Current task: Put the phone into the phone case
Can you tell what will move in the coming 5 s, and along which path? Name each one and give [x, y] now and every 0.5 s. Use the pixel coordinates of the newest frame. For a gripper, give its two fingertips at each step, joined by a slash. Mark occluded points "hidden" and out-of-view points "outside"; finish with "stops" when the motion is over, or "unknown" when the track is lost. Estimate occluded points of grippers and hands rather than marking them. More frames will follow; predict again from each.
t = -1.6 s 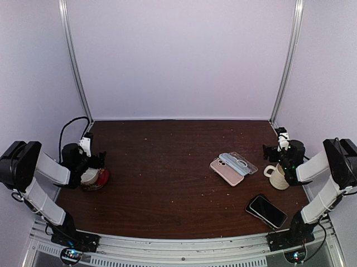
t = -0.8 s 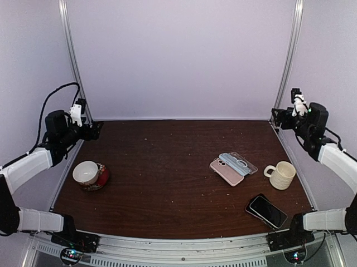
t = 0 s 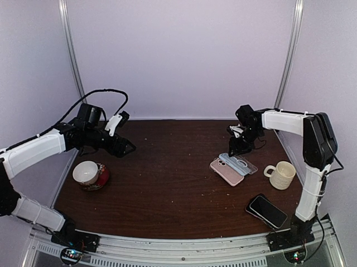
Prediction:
clear phone case: [242, 163] [220, 171] [198, 179] [181, 185] [178, 186] [176, 187] [174, 188] [174, 187] [174, 187] [178, 189] [184, 192]
right gripper: [229, 156]/[232, 154] [208, 169]/[210, 166] [186, 181]/[189, 178] [173, 189]/[175, 186] [179, 189]/[178, 183] [185, 188]/[182, 181] [187, 188]/[182, 179] [183, 188]/[178, 179] [180, 188]/[174, 179] [181, 190]/[176, 180] [204, 190]/[198, 180]

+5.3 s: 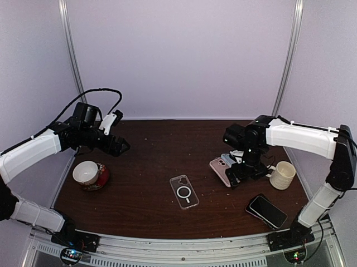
black phone with silver edge: [268, 211] [268, 211] [268, 211] [268, 211] [268, 211] [269, 212] [269, 214] [259, 207] [251, 203] stops
right gripper: [233, 187]/[226, 175] [260, 192]/[259, 177] [247, 197]/[244, 181] [244, 208]/[236, 195] [248, 211]/[239, 199] [250, 209]/[242, 198] [252, 208]/[246, 201] [245, 202]/[241, 197] [236, 196]/[231, 192] [233, 200]/[227, 190] [237, 200]/[231, 193]

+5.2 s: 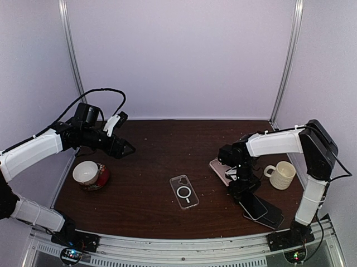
black phone with silver edge: [251, 204] [242, 189] [192, 187] [178, 166] [158, 123] [157, 125] [158, 131] [157, 152] [158, 157] [158, 148] [152, 113]
left gripper: [136, 150]/[134, 148] [135, 150]/[134, 148] [133, 157]/[132, 155] [138, 153]/[136, 146] [151, 146]/[143, 132] [151, 144]/[144, 136] [149, 146]/[143, 140] [141, 163]/[137, 156] [141, 169]/[137, 158] [140, 165]/[136, 143] [140, 131]/[129, 115]
right gripper: [238, 200]/[233, 194] [228, 185]/[224, 180] [182, 185]/[177, 179] [172, 163]/[167, 155] [158, 116]/[153, 104] [162, 116]/[160, 107] [169, 120]/[171, 114] [180, 151]/[188, 143] [175, 163]/[178, 152] [173, 155]/[178, 147] [164, 130]/[169, 125]

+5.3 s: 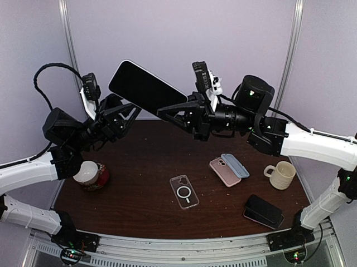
black phone with silver edge: [148, 90] [148, 90] [147, 97] [147, 102] [147, 107] [149, 113] [154, 118] [162, 131] [177, 167] [184, 182] [183, 185]
left gripper: [140, 108]/[124, 97] [140, 118]/[132, 100] [148, 113]/[139, 107] [149, 115]/[141, 112] [148, 120]/[141, 115] [146, 123]/[139, 117] [144, 119]/[132, 112] [143, 124]/[129, 117] [143, 159]/[138, 156] [142, 165]/[139, 163] [142, 164]/[139, 161]
right gripper: [157, 112]/[163, 110] [158, 111]/[164, 109] [158, 116]/[164, 114] [156, 124]/[159, 119] [154, 131]/[154, 125] [153, 137]/[151, 131] [158, 141]/[154, 135] [165, 152]/[160, 146] [178, 186]/[174, 179] [184, 201]/[179, 193] [182, 203]/[176, 196]

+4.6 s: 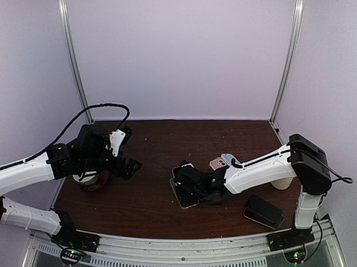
right gripper: [185, 202]/[180, 195] [181, 204]/[175, 196] [180, 204]/[175, 196] [180, 205]/[175, 196] [183, 202]/[177, 192] [187, 196]/[182, 185] [193, 193]/[188, 181] [196, 199]/[192, 189] [190, 202]/[184, 191] [175, 193]/[168, 182] [174, 194]/[167, 181]

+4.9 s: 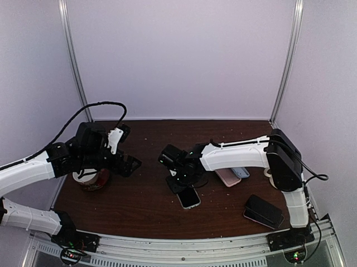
clear phone case: [186, 192] [186, 192] [186, 192] [186, 192] [185, 192] [164, 165] [153, 154] [150, 168] [148, 184] [165, 198] [168, 198]
black phone with silver edge: [186, 191] [186, 191] [186, 191] [186, 191] [185, 192] [164, 164] [153, 154] [150, 168] [149, 184] [165, 198] [168, 198]
left gripper: [142, 164]/[138, 161] [142, 164]/[138, 161] [142, 164]/[138, 161] [142, 164]/[138, 161] [142, 164]/[138, 161] [147, 157]/[137, 150] [145, 146]/[140, 142] [144, 159]/[140, 155] [146, 178]/[141, 172] [167, 194]/[165, 188] [168, 192]/[166, 186]
right gripper: [174, 193]/[167, 180] [175, 195]/[168, 183] [180, 200]/[173, 188] [178, 202]/[171, 190] [178, 202]/[171, 191] [168, 185]/[161, 177] [158, 181]/[151, 174] [158, 173]/[161, 169] [158, 181]/[166, 178] [175, 193]/[180, 189] [188, 194]/[194, 174]

